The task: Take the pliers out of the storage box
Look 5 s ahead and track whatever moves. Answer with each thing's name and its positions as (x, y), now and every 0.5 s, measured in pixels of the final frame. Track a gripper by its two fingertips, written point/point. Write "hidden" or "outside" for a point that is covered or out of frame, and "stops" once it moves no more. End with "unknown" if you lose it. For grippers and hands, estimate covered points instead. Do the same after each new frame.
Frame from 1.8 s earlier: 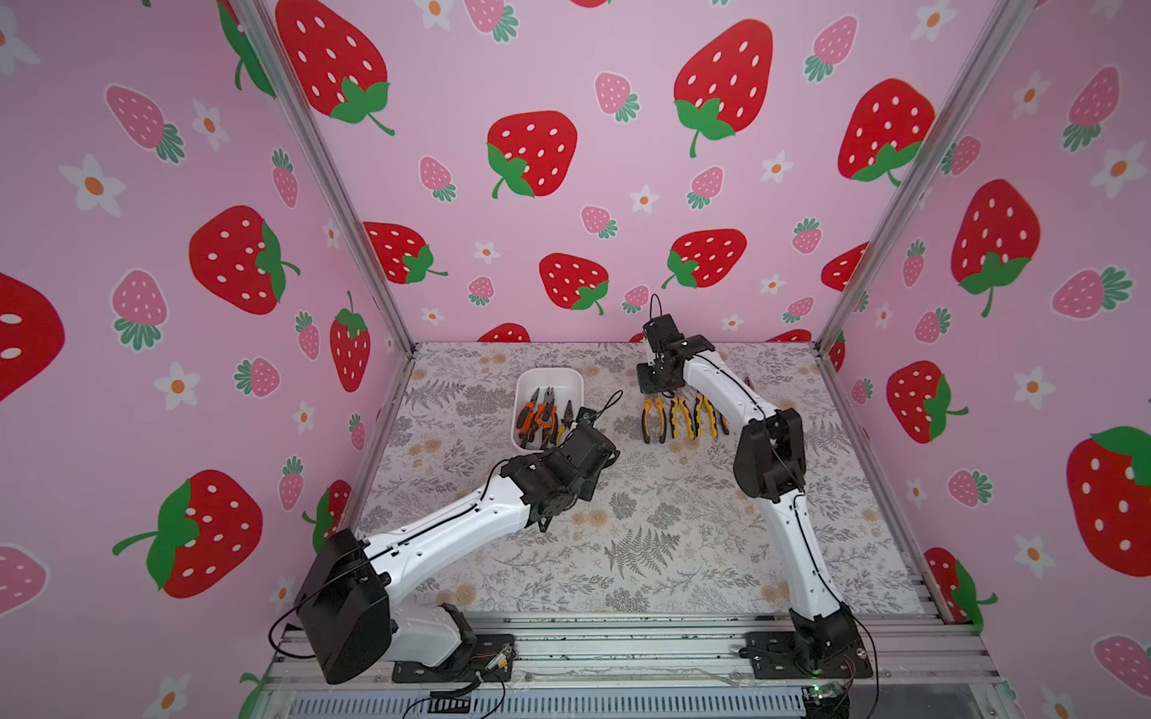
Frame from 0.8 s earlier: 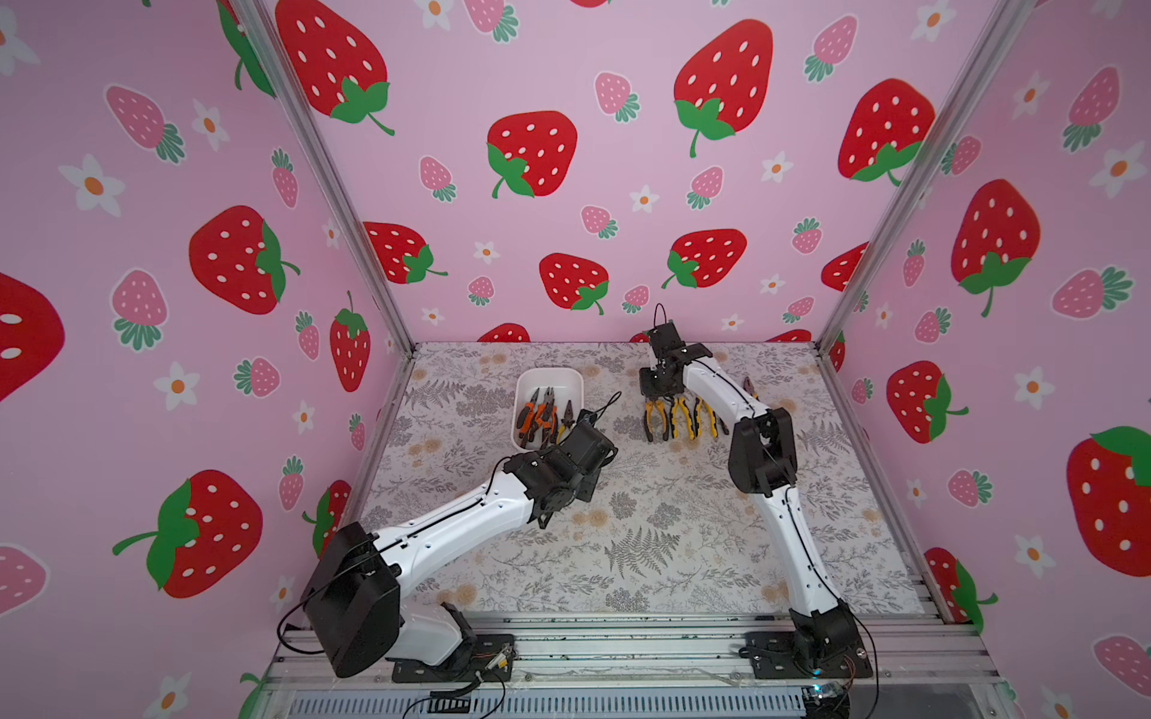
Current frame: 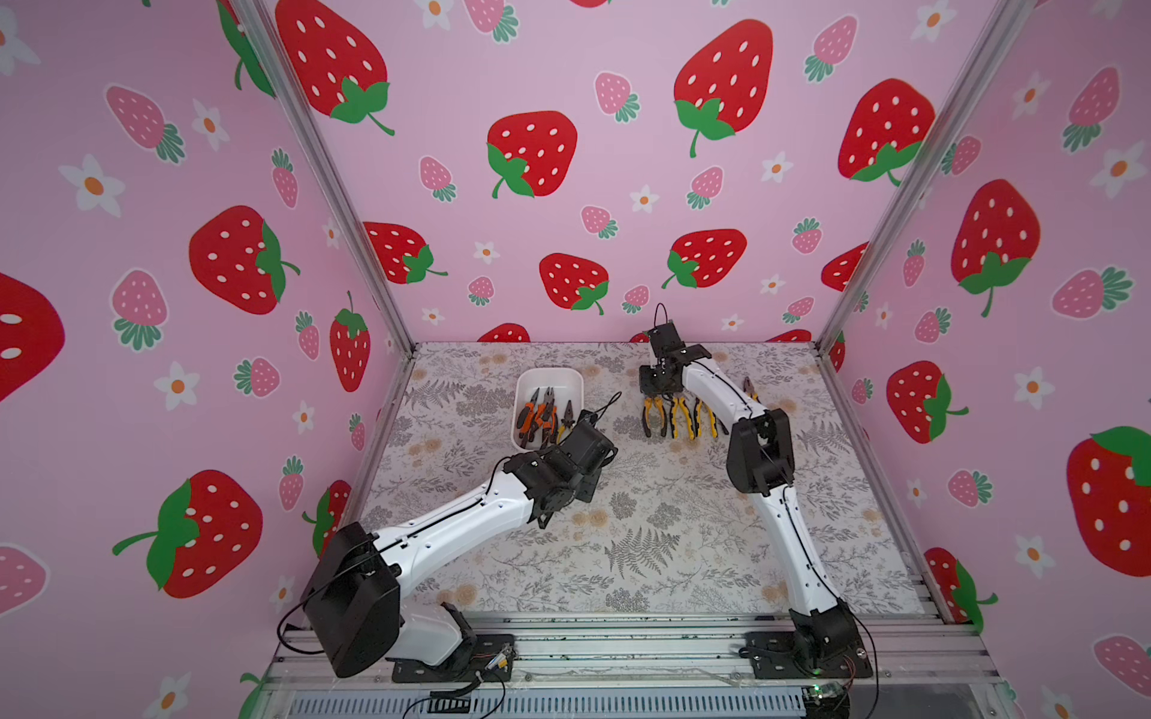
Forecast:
robot's left gripper: (567, 464)/(584, 470) (567, 464)/(584, 470) (562, 465)/(579, 470) (537, 445)/(555, 448) (526, 429)/(540, 434) (530, 417)/(537, 422) (525, 408)/(531, 414) (519, 413)/(525, 419) (514, 413)/(518, 417) (512, 405)/(515, 409) (510, 389)/(514, 392)
robot's right gripper: (644, 385)/(653, 385) (644, 386)/(655, 386) (646, 384)/(660, 384) (644, 399)/(660, 398) (639, 494)/(652, 492) (647, 493)/(660, 492) (655, 499)/(668, 497) stops

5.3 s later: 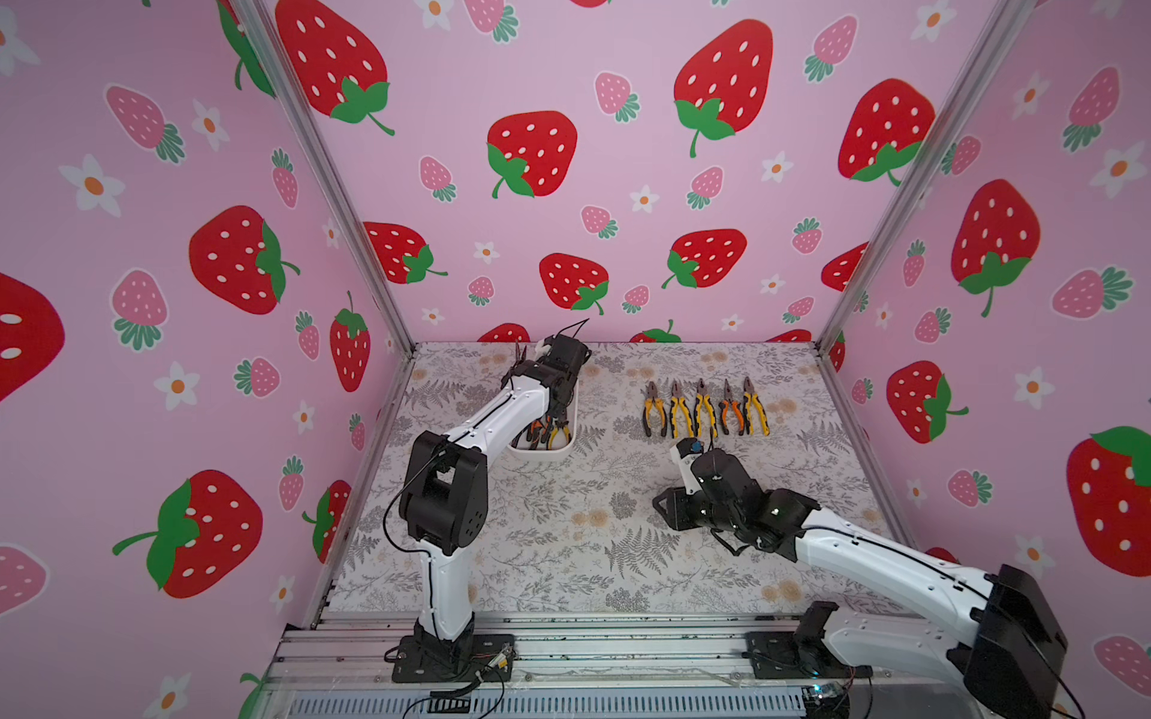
orange and grey long-nose pliers: (523, 363) hidden hidden hidden hidden hidden hidden (561, 403) (577, 420) (597, 456) (605, 469)
robot's left gripper: (507, 381)/(511, 383) (512, 388)/(516, 391) (534, 419)/(538, 421) (536, 426)/(544, 429) (532, 431)/(544, 436) (531, 437)/(541, 440) (531, 437)/(535, 439) (525, 423)/(530, 424) (534, 429)/(538, 430) (557, 475)/(562, 476) (567, 487)/(572, 488)
robot's right gripper: (651, 506)/(664, 504) (651, 506)/(663, 505) (643, 507)/(655, 506) (643, 508)/(655, 507) (644, 509)/(656, 507) (643, 507)/(655, 505) (643, 507)/(655, 505) (642, 509)/(654, 507) (620, 479)/(632, 477) (623, 488)/(635, 487) (617, 494)/(629, 492)

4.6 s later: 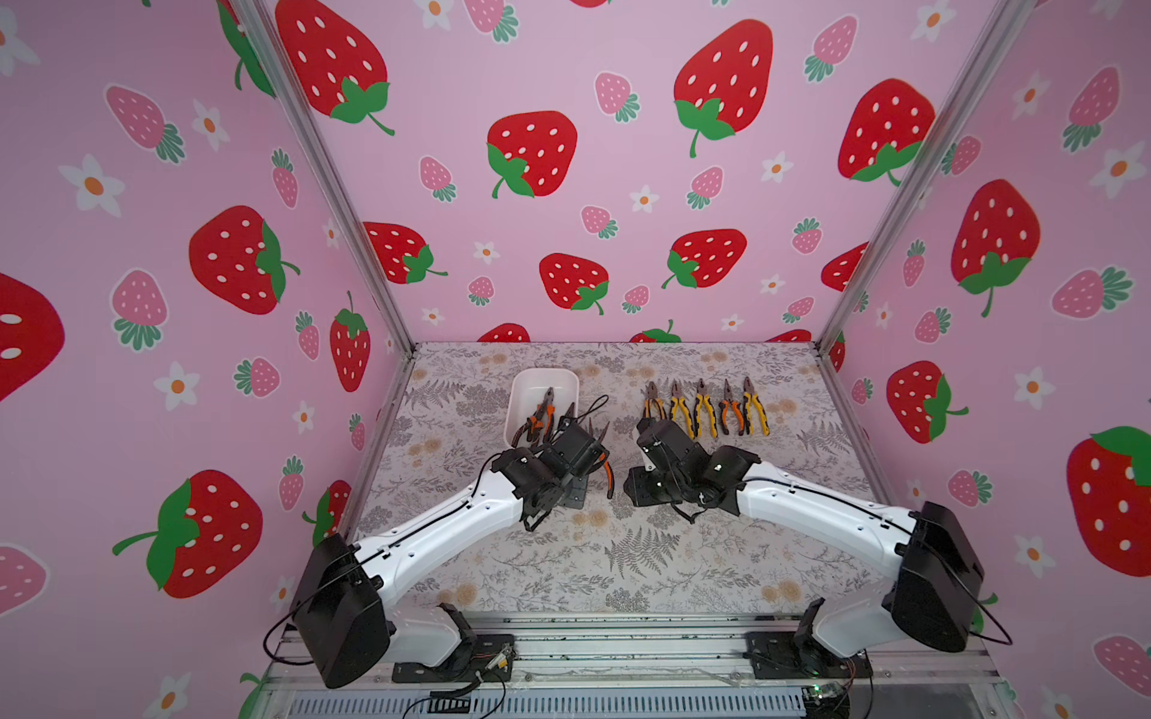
orange and grey long-nose pliers: (601, 464) (606, 471) (613, 473) (615, 467) (616, 469) (621, 480) (621, 480) (621, 480) (623, 479) (627, 478) (640, 476)
robot's left gripper: (560, 481)/(565, 482) (569, 489)/(574, 489) (578, 495)/(582, 496) (581, 497)/(586, 498) (582, 501)/(587, 502) (591, 499)/(596, 500) (592, 498)/(597, 499) (592, 498)/(597, 500) (596, 496)/(601, 497) (597, 497)/(602, 499) (597, 498)/(611, 502)
robot's right gripper: (622, 490)/(635, 489) (616, 494)/(628, 493) (612, 494)/(625, 492) (616, 493)/(630, 491) (641, 457)/(660, 457) (636, 441)/(655, 448) (640, 441)/(657, 450) (632, 447)/(648, 455) (627, 455)/(640, 463) stops

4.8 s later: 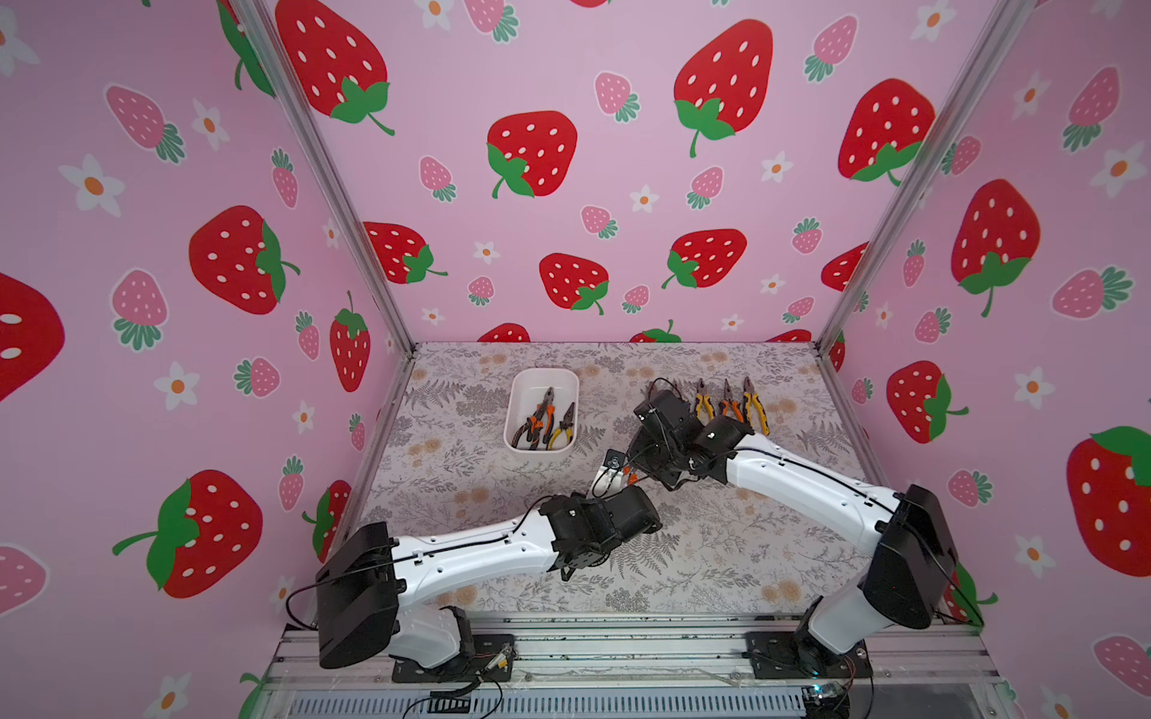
orange and grey long-nose pliers: (629, 478) (655, 473) (644, 421) (627, 417) stops
robot's left gripper: (598, 498)/(603, 500) (601, 486)/(622, 491) (585, 492)/(605, 498) (572, 494)/(590, 498) stops
robot's right gripper: (628, 458)/(636, 464) (664, 444)/(671, 448) (636, 393)/(643, 394) (613, 398)/(619, 397) (612, 389)/(618, 388) (613, 388)/(619, 388) (614, 390)/(620, 390) (622, 389)/(631, 390) (623, 389)/(632, 389) (621, 394)/(629, 395) (619, 401)/(626, 402)

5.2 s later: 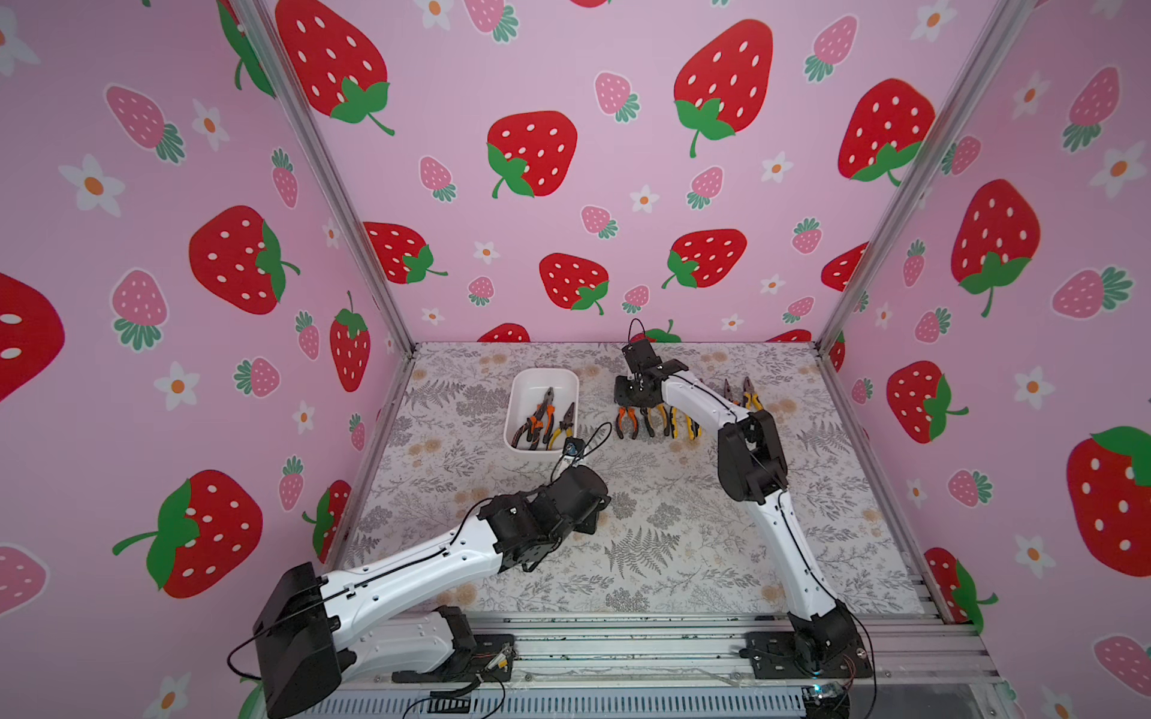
robot's left gripper: (574, 491)/(591, 494) (559, 490)/(582, 494) (531, 432)/(551, 433) (524, 422)/(538, 427) (514, 429)/(529, 434) (519, 442)/(524, 444) (522, 440)/(527, 441) (533, 430)/(539, 431) (536, 432)/(544, 433) (532, 440)/(543, 440) (534, 444)/(543, 444)
robot's right gripper: (620, 400)/(628, 401) (619, 374)/(634, 374) (659, 405)/(675, 404) (672, 469)/(686, 469) (672, 476)/(685, 476) (672, 479)/(685, 479) stops

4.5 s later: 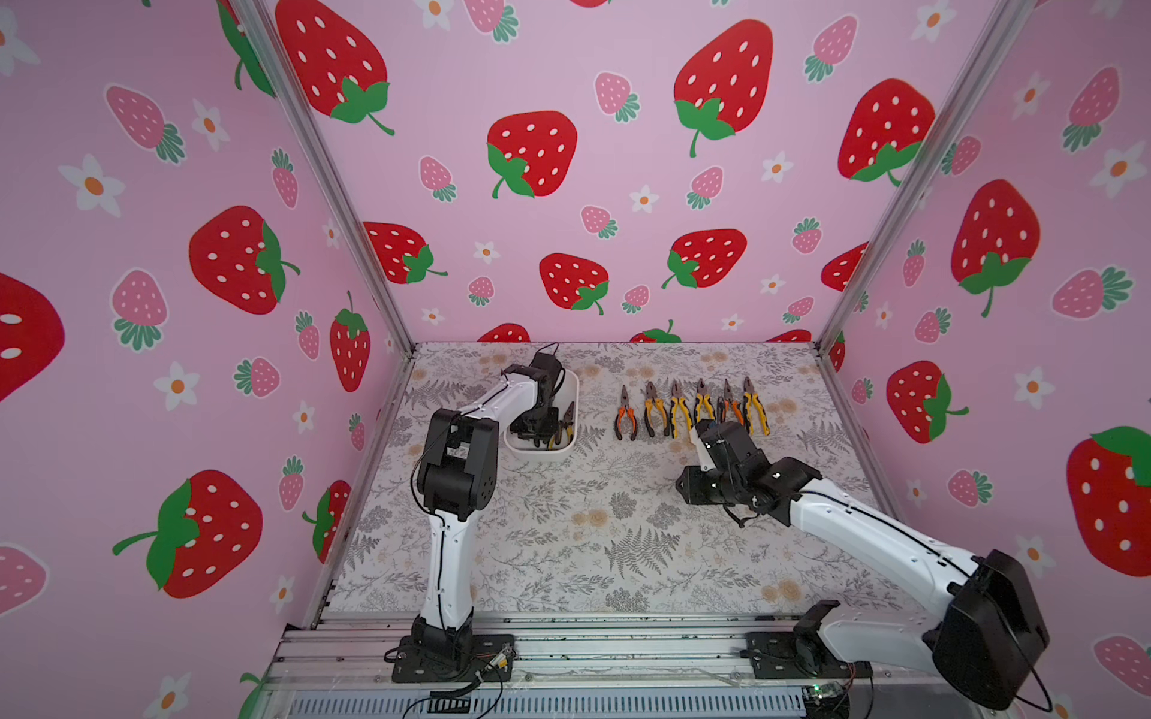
orange and black pointed pliers: (543, 424) (543, 423) (545, 420) (549, 415) (550, 393) (589, 429) (599, 434) (609, 431) (623, 425) (625, 430) (631, 434)
robot's left gripper: (532, 438)/(544, 438) (534, 444)/(543, 444) (535, 440)/(544, 441) (538, 436)/(542, 436) (534, 401)/(539, 401) (570, 461)/(575, 462) (580, 467)/(584, 467) (584, 476)/(588, 477) (590, 473)/(594, 475) (590, 470)/(595, 472) (597, 467)/(602, 470)
robot's right gripper: (675, 486)/(687, 486) (676, 487)/(687, 487) (675, 488)/(686, 488) (674, 489)/(685, 489) (660, 480)/(671, 480) (629, 466)/(639, 467) (607, 466)/(616, 468) (622, 414)/(634, 418) (626, 419)/(640, 426) (627, 415)/(641, 423) (626, 424)/(638, 432)

